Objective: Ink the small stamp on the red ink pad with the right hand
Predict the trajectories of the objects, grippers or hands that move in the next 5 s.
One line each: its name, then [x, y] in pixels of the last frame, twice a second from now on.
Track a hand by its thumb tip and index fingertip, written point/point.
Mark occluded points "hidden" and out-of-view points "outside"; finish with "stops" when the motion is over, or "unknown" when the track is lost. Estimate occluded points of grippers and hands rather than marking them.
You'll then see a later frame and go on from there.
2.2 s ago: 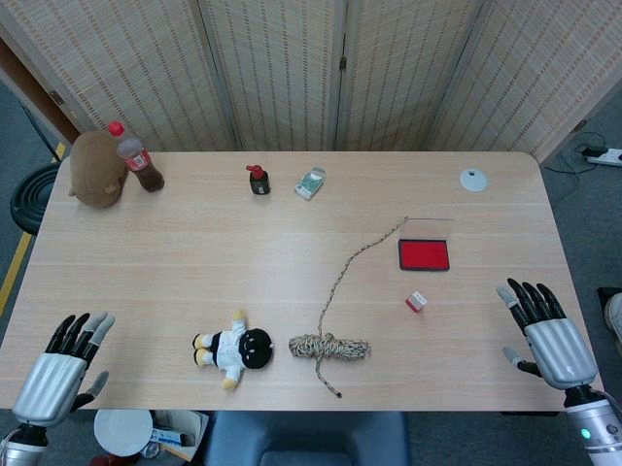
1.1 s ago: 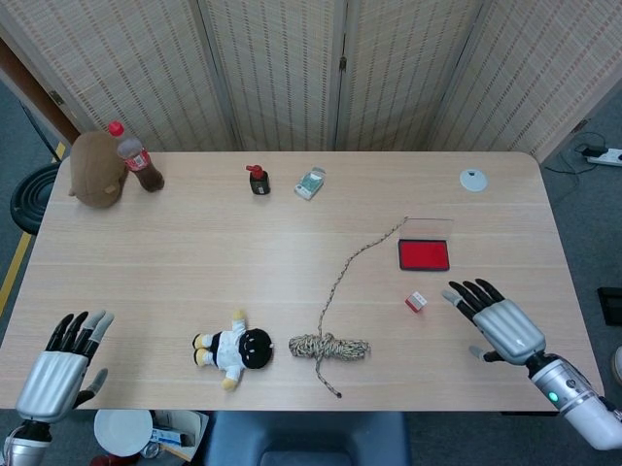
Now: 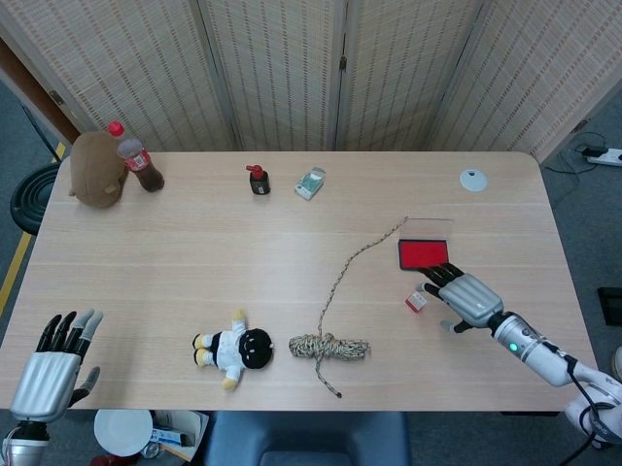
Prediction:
small red and white stamp: [416, 302] [416, 302] [416, 302] [416, 302] [416, 302] [416, 302] [416, 301] [419, 297] [429, 285] [439, 279] [439, 273]
right robot hand: [442, 323]/[418, 288] [436, 317]/[412, 282] [430, 313]/[404, 280] [429, 311]/[405, 280] [429, 315]/[406, 288] [428, 312]/[407, 289] [425, 309]/[408, 292] [426, 303]/[412, 288] [436, 292]/[421, 276] [447, 286]/[433, 270] [446, 280]/[433, 264]

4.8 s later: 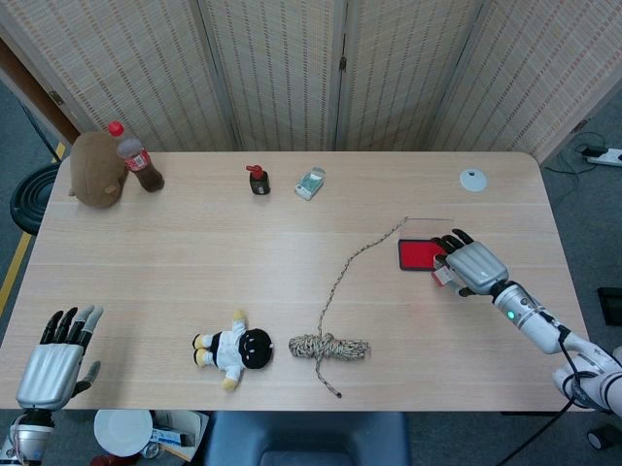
small red and white stamp: [442, 276] [433, 270] [434, 269] [437, 264] [436, 257] [431, 253] [431, 254] [435, 255] [431, 258] [438, 287] [442, 300]
right robot hand: [449, 282]/[436, 267] [440, 276]/[428, 260] [441, 276]/[429, 260] [444, 271]/[433, 255] [441, 265]/[432, 249] [436, 261]/[426, 245] [436, 262]/[426, 245] [440, 262]/[430, 246] [436, 265]/[426, 249] [446, 293]/[435, 277] [450, 307]/[438, 290]

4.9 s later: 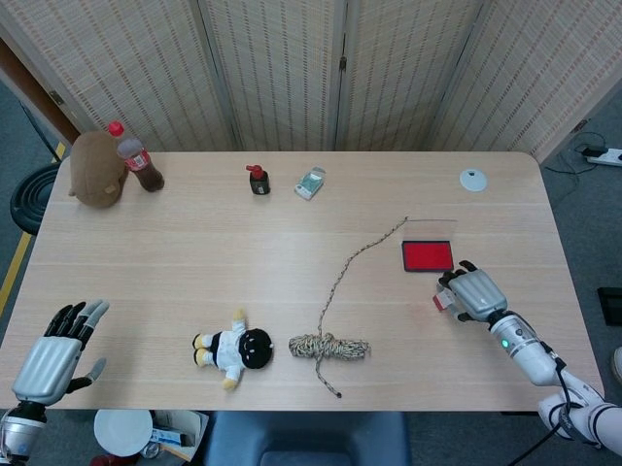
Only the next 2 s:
right robot hand: [451, 307]/[439, 290] [444, 307]/[432, 290] [449, 315]/[424, 268] [461, 318]/[437, 263] [503, 334]/[494, 275]

